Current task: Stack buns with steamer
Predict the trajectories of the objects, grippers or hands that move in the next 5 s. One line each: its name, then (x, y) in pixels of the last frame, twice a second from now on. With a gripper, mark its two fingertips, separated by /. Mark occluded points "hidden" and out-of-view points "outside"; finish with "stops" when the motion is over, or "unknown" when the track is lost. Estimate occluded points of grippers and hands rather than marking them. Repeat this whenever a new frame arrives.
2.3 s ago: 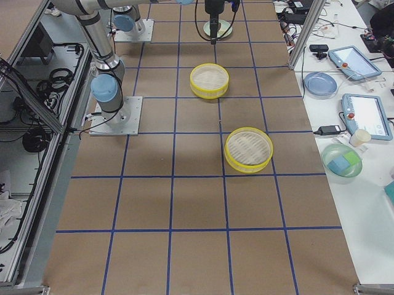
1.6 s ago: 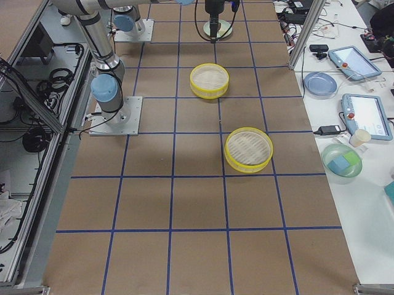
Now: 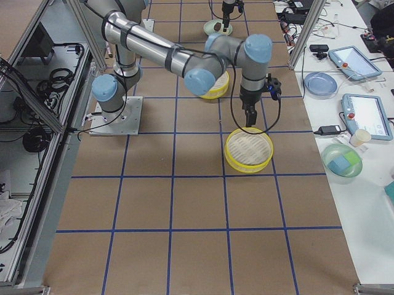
yellow steamer tray: (248, 150) (245, 151) (242, 152) (239, 153) (234, 143) (229, 131) (226, 120) (225, 110) (223, 100) (219, 89) (214, 78)
robot's left gripper: (223, 23)/(224, 30) (224, 29)/(224, 33) (226, 29)/(226, 30) (227, 29)/(228, 30) (224, 44)/(225, 44) (218, 64)/(219, 64) (212, 72)/(215, 74) (209, 67)/(217, 73) (211, 64)/(218, 70) (218, 48)/(224, 55) (221, 20)/(225, 28)
robot's right gripper: (245, 109)/(248, 126) (246, 150)/(253, 166) (242, 163)/(248, 176) (244, 169)/(245, 172) (243, 162)/(244, 164) (237, 146)/(238, 147) (235, 139)/(236, 141) (233, 122)/(233, 124) (229, 116)/(230, 118) (227, 110)/(228, 111) (216, 93)/(216, 94)

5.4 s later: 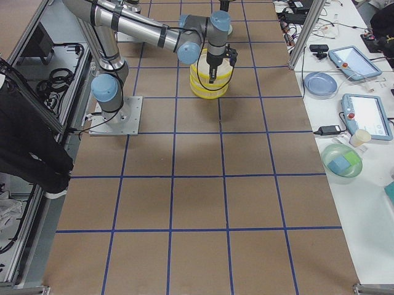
brown bun: hidden hidden hidden hidden hidden (221, 12) (221, 6) hidden hidden hidden (209, 55)
robot's left gripper: (221, 10)/(223, 17) (221, 16)/(223, 22) (219, 21)/(221, 26) (216, 26)/(217, 29) (218, 23)/(218, 24) (221, 12)/(221, 13) (221, 7)/(221, 8) (219, 11)/(220, 12) (215, 24)/(215, 25) (211, 39)/(212, 40) (211, 53)/(212, 53)
robot's right gripper: (211, 81)/(211, 83) (209, 80)/(209, 81) (206, 83)/(206, 84) (209, 84)/(209, 85) (210, 85)/(210, 86) (211, 84)/(211, 85) (212, 83)/(212, 85) (212, 85)/(212, 86) (211, 85)/(211, 88) (218, 73)/(218, 83) (219, 43)/(220, 55)

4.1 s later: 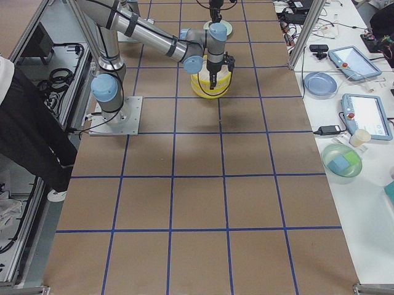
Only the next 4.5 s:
brown bun: hidden hidden (209, 55) (211, 61) (213, 68) stops
robot's left gripper: (214, 27)/(215, 28) (211, 42)/(212, 43) (210, 55)/(212, 56) (207, 53)/(214, 59) (207, 51)/(215, 57) (216, 28)/(222, 35) outside/(221, 6) outside stops
robot's right gripper: (211, 84)/(212, 89) (219, 67)/(219, 79) (219, 38)/(219, 50) (216, 33)/(216, 46) stops

